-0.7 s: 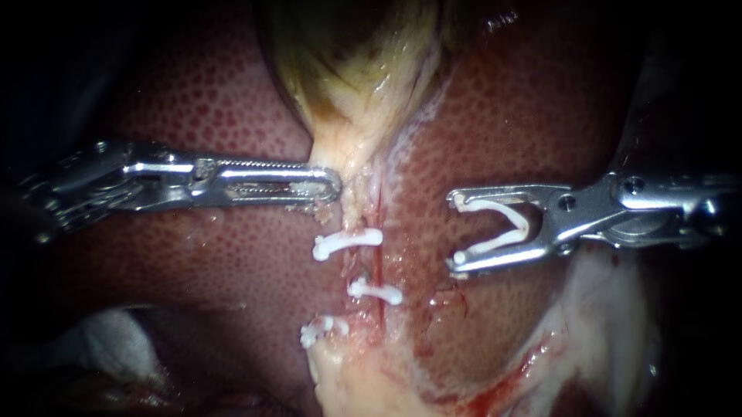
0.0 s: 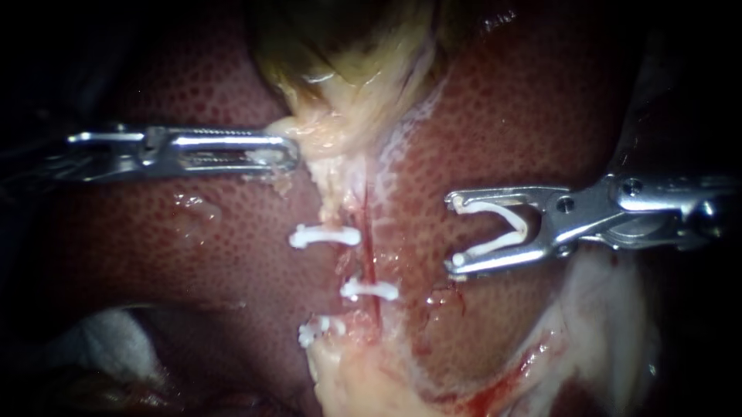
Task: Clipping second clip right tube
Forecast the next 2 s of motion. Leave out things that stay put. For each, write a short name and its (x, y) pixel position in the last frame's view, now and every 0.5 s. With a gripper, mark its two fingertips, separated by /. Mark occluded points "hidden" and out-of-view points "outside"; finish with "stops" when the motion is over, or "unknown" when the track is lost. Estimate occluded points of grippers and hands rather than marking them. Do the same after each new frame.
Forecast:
open white surgical clip: (493, 228) (489, 231) (446, 246) (402, 261) (358, 277)
left gripper: (298, 147)/(297, 156) (270, 130)/(270, 140) stops
right gripper: (448, 199)/(449, 269) (443, 202)/(444, 271) (404, 221)/(403, 284) (365, 240)/(363, 297) (326, 259)/(322, 309)

